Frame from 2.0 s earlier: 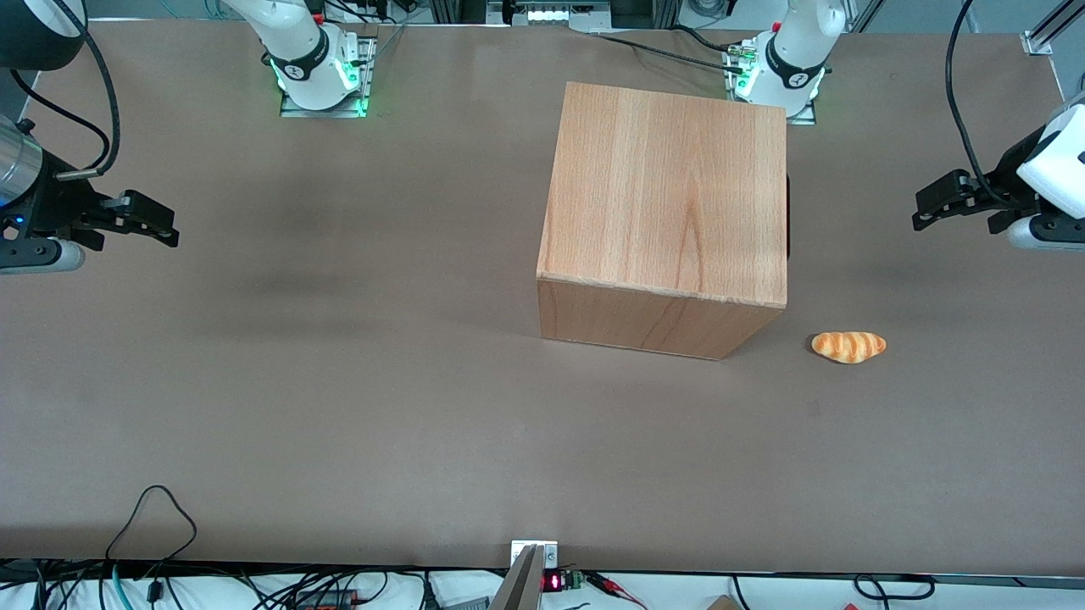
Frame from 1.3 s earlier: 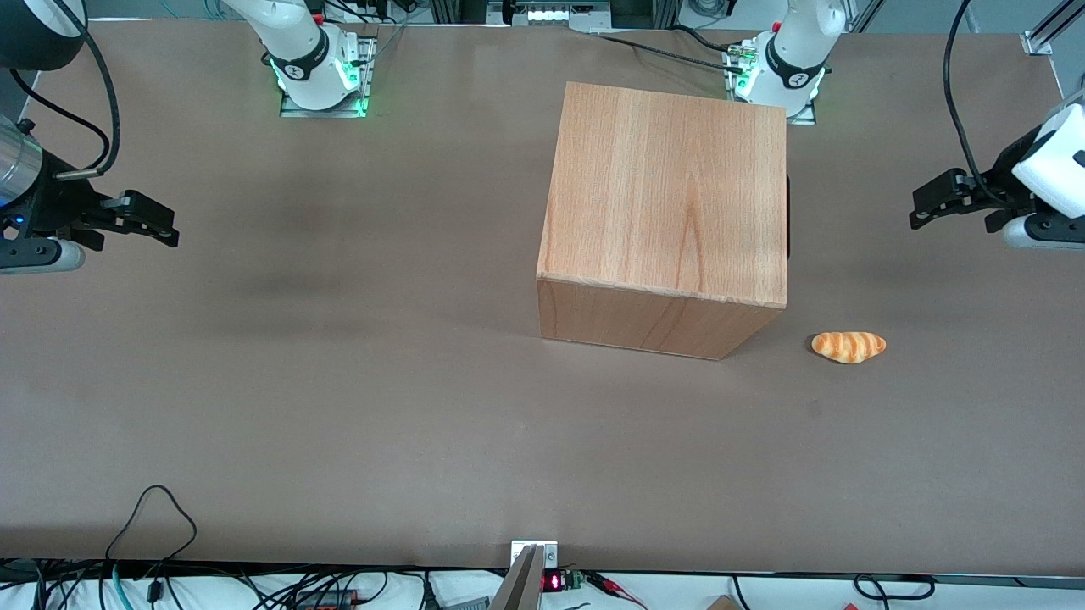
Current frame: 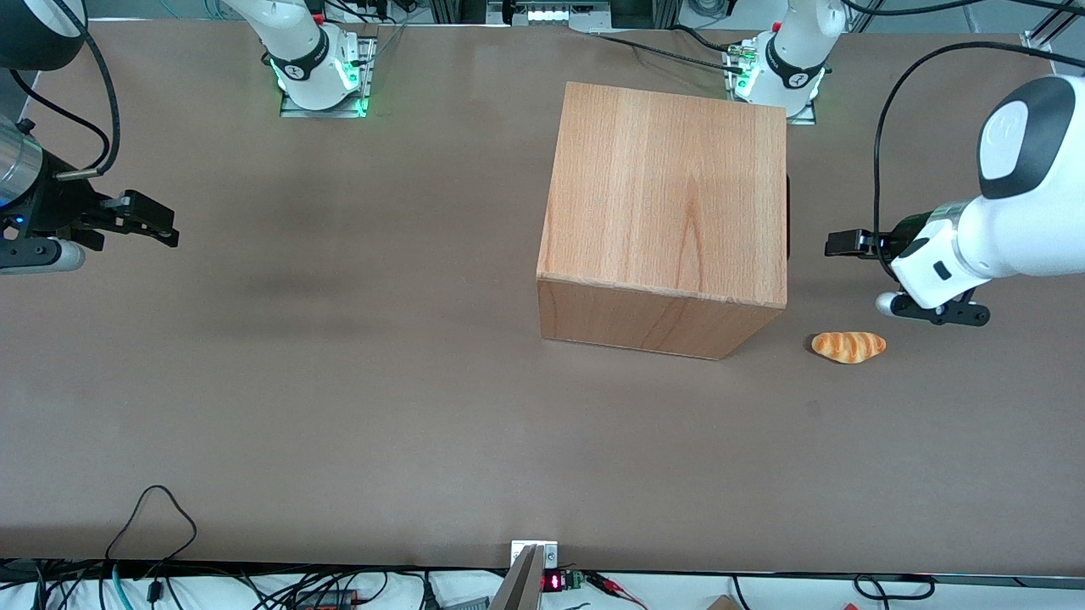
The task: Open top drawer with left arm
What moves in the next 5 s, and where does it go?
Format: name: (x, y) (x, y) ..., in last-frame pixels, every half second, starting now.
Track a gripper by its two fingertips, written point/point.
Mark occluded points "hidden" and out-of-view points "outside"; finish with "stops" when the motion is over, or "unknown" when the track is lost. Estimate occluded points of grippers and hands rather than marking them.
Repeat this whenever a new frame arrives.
right gripper: (826, 251)/(831, 239) (816, 233)/(821, 225) (805, 234)/(810, 225) (802, 234)/(806, 225) (795, 219)/(800, 211) (785, 212)/(790, 203) (787, 215)/(792, 206) (788, 221)/(792, 212) (787, 225)/(790, 216) (787, 231)/(790, 223) (787, 236)/(790, 228)

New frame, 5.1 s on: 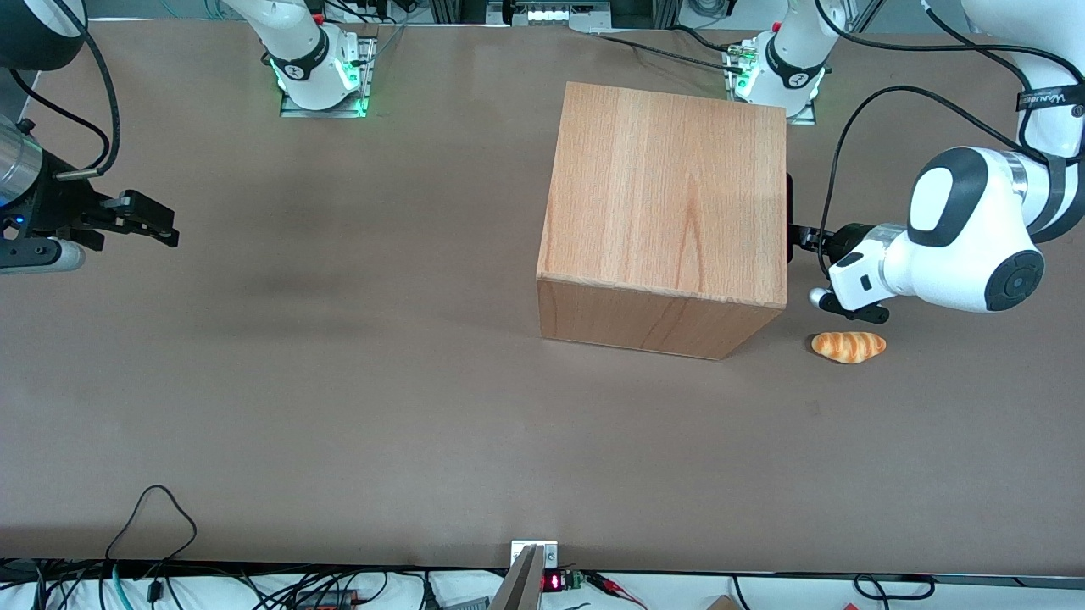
wooden top drawer with black handle: (685, 222) (711, 226) (737, 229) (762, 231) (783, 233) (804, 236) (826, 238) (847, 240) (859, 241) stops
right gripper: (787, 237)/(790, 229) (810, 247)/(813, 240) (835, 253)/(838, 246) (860, 257)/(862, 250) (881, 263)/(883, 255) (903, 268)/(904, 260) (925, 271)/(926, 262) (947, 273)/(947, 265) (959, 274)/(959, 266) stops

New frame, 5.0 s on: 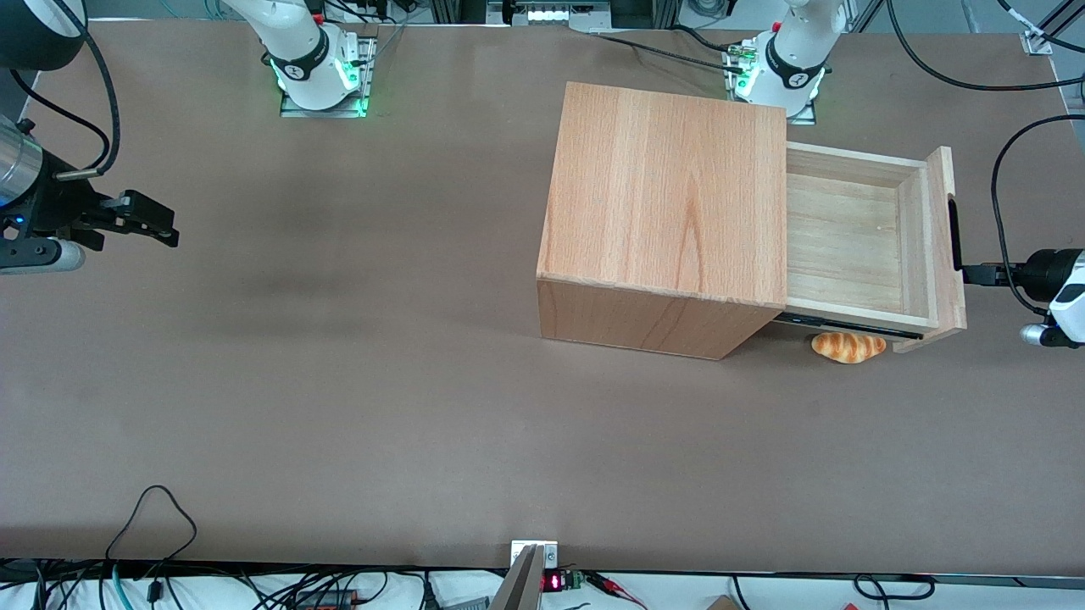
right gripper: (958, 276)/(958, 268) (960, 276)/(960, 268) (961, 276)/(961, 268) (965, 276)/(966, 267) (981, 270)/(984, 261) (991, 250)/(994, 241) (983, 222)/(985, 212) (932, 199)/(935, 187) (905, 193)/(907, 181) (905, 193)/(908, 179) (909, 200)/(913, 183)

